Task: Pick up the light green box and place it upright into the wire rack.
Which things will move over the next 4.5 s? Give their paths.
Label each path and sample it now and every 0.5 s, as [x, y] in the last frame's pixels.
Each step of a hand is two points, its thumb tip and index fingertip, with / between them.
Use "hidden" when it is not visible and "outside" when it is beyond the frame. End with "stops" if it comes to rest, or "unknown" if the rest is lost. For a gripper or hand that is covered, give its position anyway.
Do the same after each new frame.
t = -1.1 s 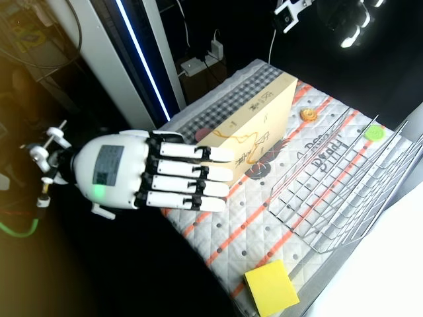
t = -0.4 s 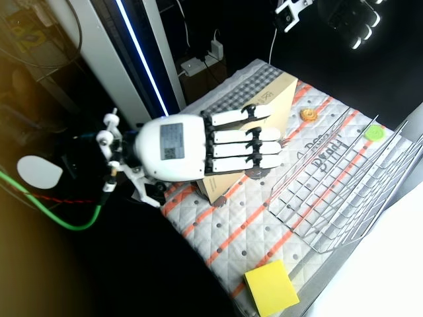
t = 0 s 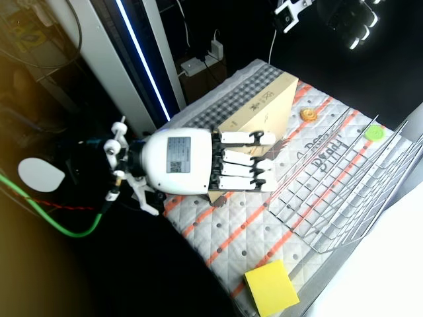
pale cream book-like box: [246, 135] [246, 130] [255, 113] [279, 106] [304, 99] [322, 106] [330, 118] [330, 139] [330, 151] [331, 151]
left robot hand: [211, 140]/[274, 139] [221, 136]/[251, 143] [228, 123]/[256, 130] [254, 112]/[285, 121] [279, 101]/[314, 111] [301, 106]/[335, 117] [310, 117]/[342, 131] [298, 100]/[376, 114] [253, 77]/[351, 82] [217, 67]/[305, 65]
right robot hand: [331, 27]/[351, 48] [330, 28]/[350, 49] [331, 29]/[351, 52] [331, 30]/[350, 53] [331, 31]/[349, 54] [330, 32]/[347, 55] [329, 33]/[346, 55] [329, 33]/[345, 56] [333, 28]/[353, 45] [337, 22]/[361, 32]

